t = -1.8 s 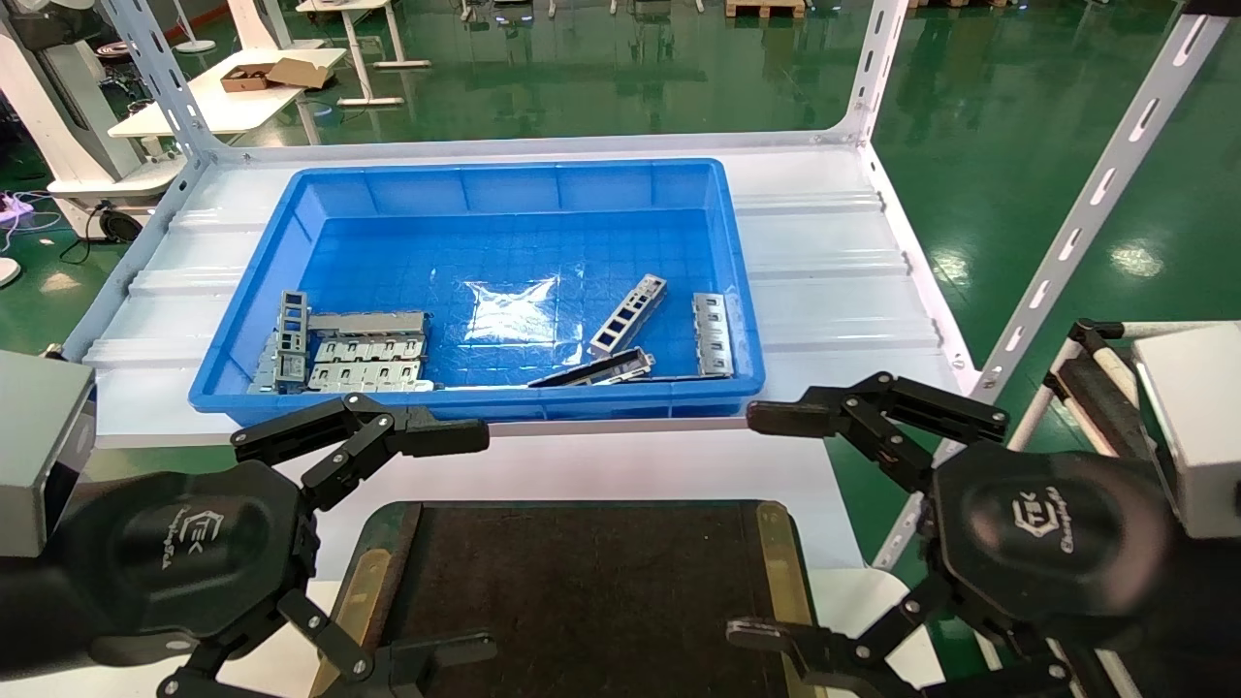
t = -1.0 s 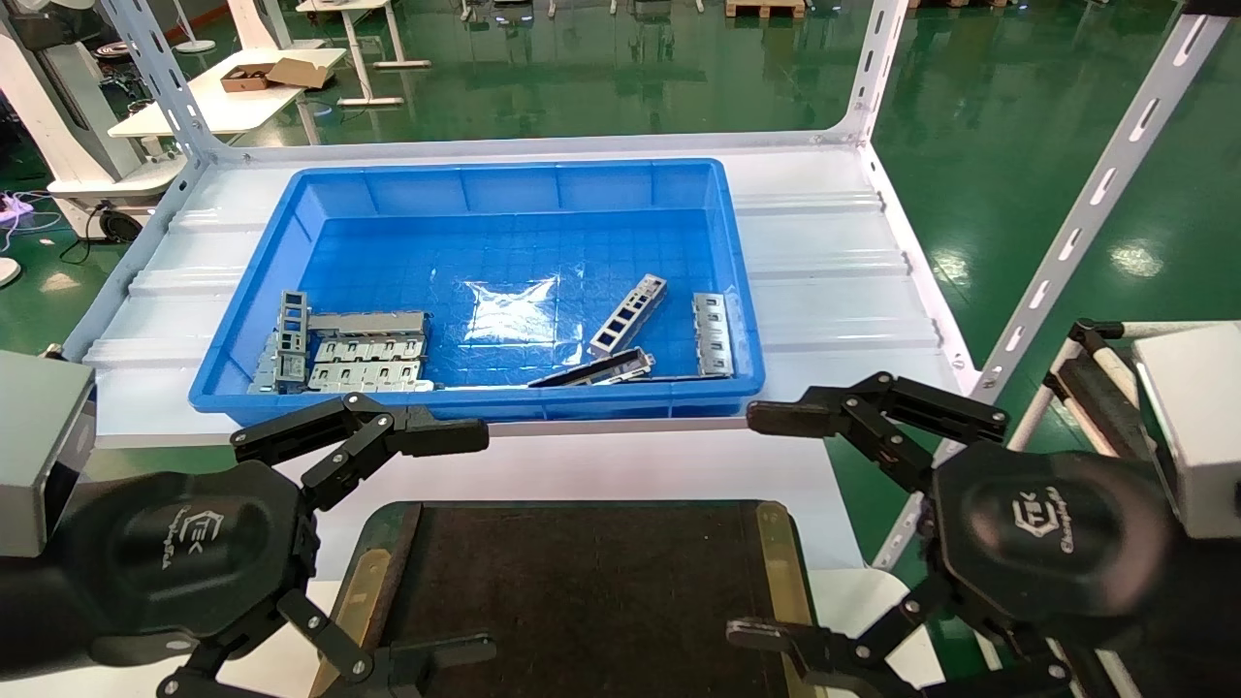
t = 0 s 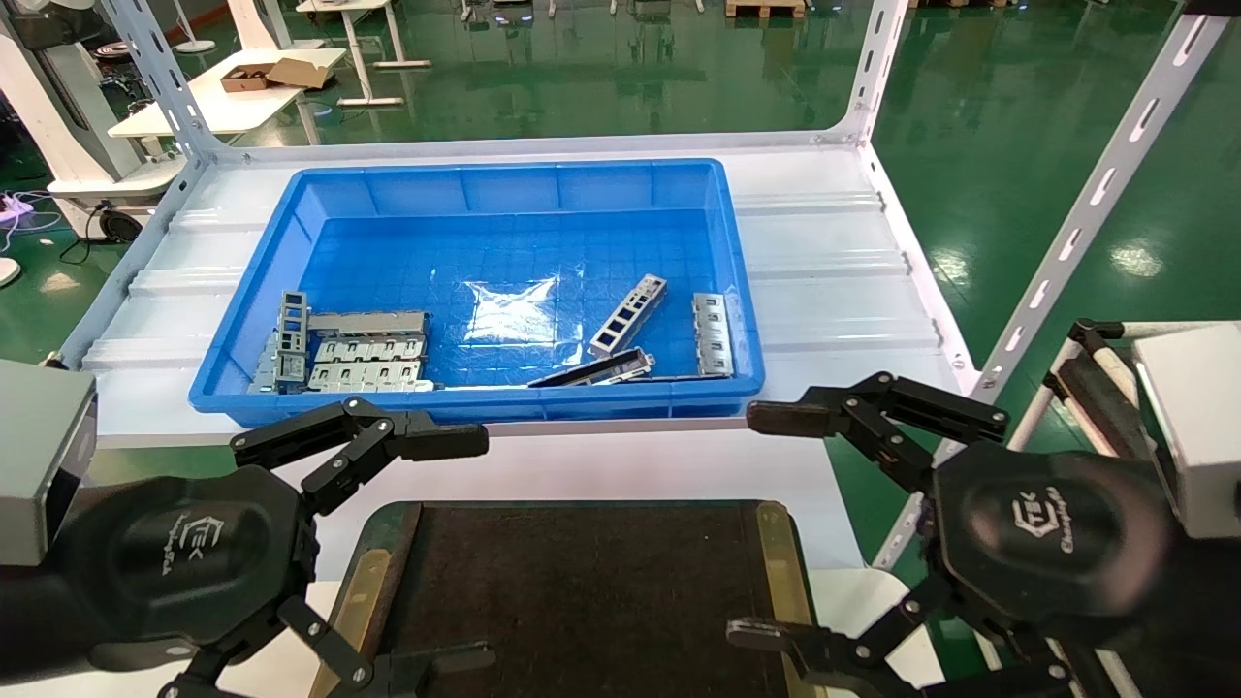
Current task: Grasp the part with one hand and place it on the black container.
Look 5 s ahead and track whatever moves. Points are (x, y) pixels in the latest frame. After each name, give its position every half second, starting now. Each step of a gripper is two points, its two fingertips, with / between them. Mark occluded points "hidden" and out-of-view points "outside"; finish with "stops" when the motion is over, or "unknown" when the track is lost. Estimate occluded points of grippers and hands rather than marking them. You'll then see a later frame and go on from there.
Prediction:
robot's left gripper: (464, 622)/(460, 455) (377, 471)/(348, 362) (162, 366)/(97, 301) (167, 363)/(103, 297) (151, 367)/(84, 304) (205, 339)/(142, 276) (342, 303)/(288, 242) (467, 292)/(418, 235) (565, 306)/(516, 252) (626, 308)/(576, 258) (636, 322)/(586, 277)

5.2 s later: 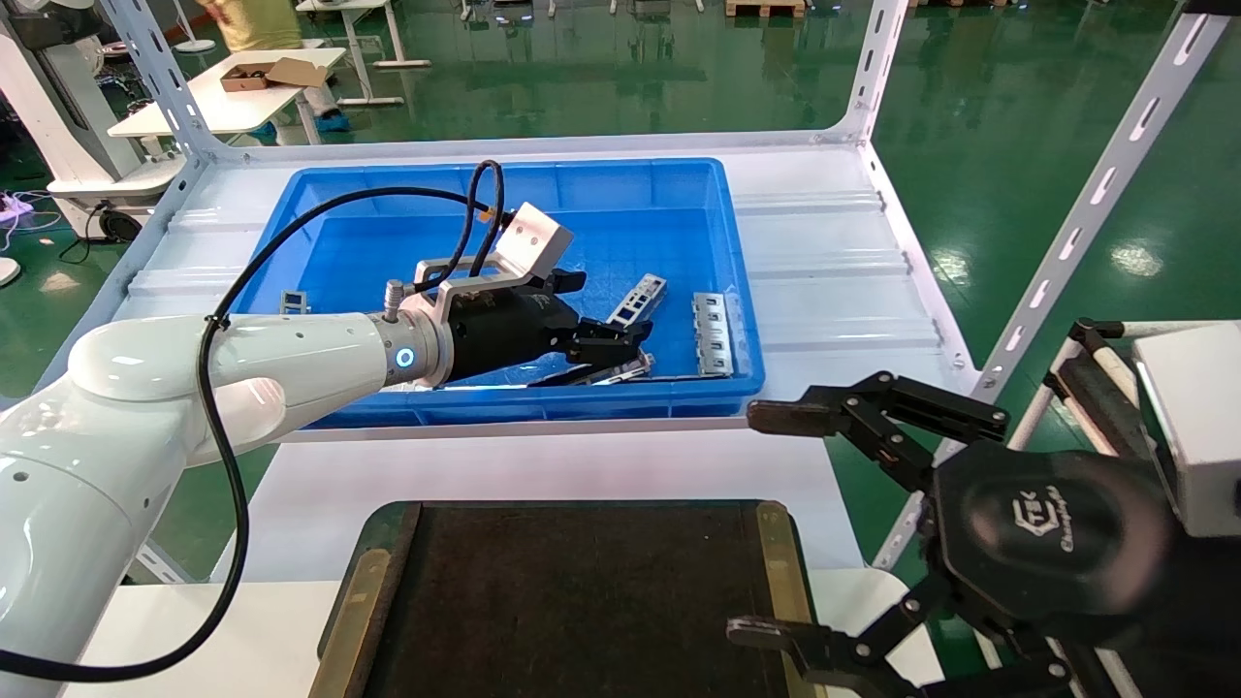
perforated metal bracket: (626, 314) (626, 314) (625, 312) (612, 280) (597, 241) (567, 307) (525, 443) (517, 568) (567, 579) (603, 563) (606, 566)
robot's left gripper: (633, 327)/(584, 283) (630, 338)/(583, 297) (624, 333)/(592, 306) (615, 305)/(601, 295) (592, 245)/(581, 237) (527, 282)/(519, 272) (472, 429)/(468, 415) (495, 575)/(487, 563) (551, 590)/(540, 585) (594, 570)/(582, 569) (597, 579)/(585, 579)
robot's right gripper: (746, 629)/(747, 412) (736, 614)/(738, 420) (714, 568)/(718, 451) (705, 525)/(706, 486) (704, 510)/(704, 499) stops

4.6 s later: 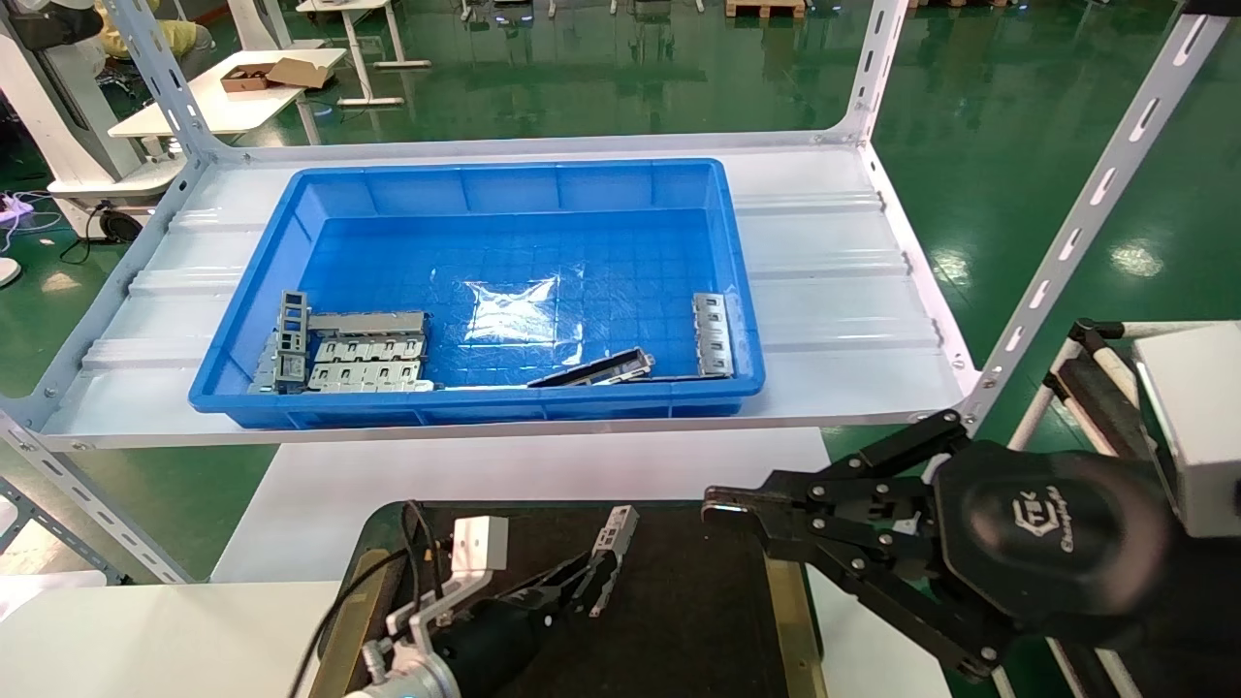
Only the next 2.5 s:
robot's left gripper: (598, 571)/(586, 570) (596, 579)/(584, 579) (597, 581)/(585, 582) (600, 575)/(584, 577) (604, 579)/(570, 574) (572, 606)/(523, 579)
robot's right gripper: (704, 510)/(704, 499) (704, 510)/(704, 499) (704, 510)/(704, 499) (704, 519)/(705, 491) (711, 559)/(715, 457) (732, 607)/(735, 424)

